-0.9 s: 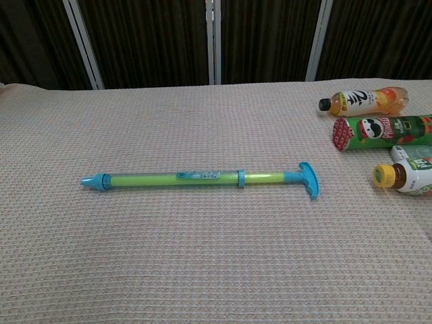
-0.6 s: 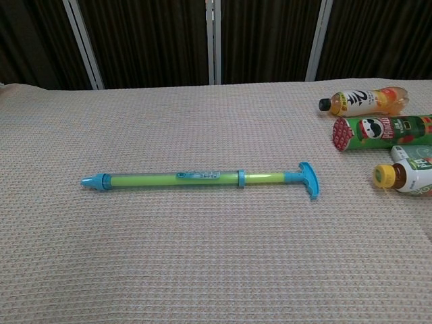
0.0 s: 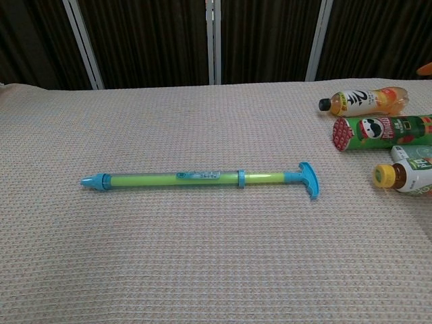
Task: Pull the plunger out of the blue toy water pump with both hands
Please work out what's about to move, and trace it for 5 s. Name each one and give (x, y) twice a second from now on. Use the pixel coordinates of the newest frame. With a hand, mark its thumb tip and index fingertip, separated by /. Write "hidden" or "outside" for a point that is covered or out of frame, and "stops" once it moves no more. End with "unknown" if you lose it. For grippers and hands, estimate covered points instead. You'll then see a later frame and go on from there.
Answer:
blue and green toy water pump: (201, 180) (201, 180) (201, 180) (202, 178) (202, 174) (208, 171) (211, 167) (212, 167) (213, 164) (217, 156) (222, 147)
left robot hand: outside outside outside outside outside (52, 167)/(82, 124) (102, 182)/(129, 143) (127, 183)/(145, 159) (136, 177)/(147, 164) (125, 170)/(134, 159) (98, 165)/(106, 155)
right robot hand: (431, 128)/(416, 72) (318, 176)/(298, 144) (289, 183)/(277, 167) (289, 181)/(284, 171) (292, 178)/(288, 169) (298, 176)/(295, 166) (301, 173)/(298, 163) (303, 170)/(300, 159) (306, 164)/(303, 154) (321, 154)/(319, 143) (349, 142)/(346, 131)

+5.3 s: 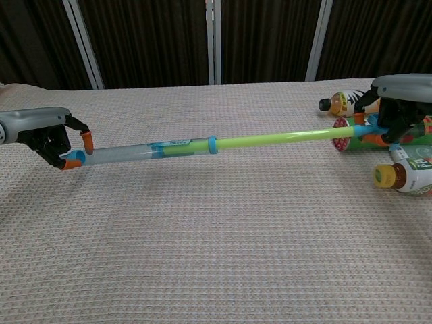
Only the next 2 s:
blue and green toy water pump: (223, 144) (223, 142) (221, 140) (213, 158) (211, 162)
left robot hand: (81, 163)/(90, 154) (67, 165)/(76, 155) (60, 163)/(69, 154) (48, 166)/(70, 116) outside
right robot hand: (363, 138)/(360, 127) (375, 132)/(372, 120) (380, 129)/(377, 118) (394, 138)/(367, 85) outside

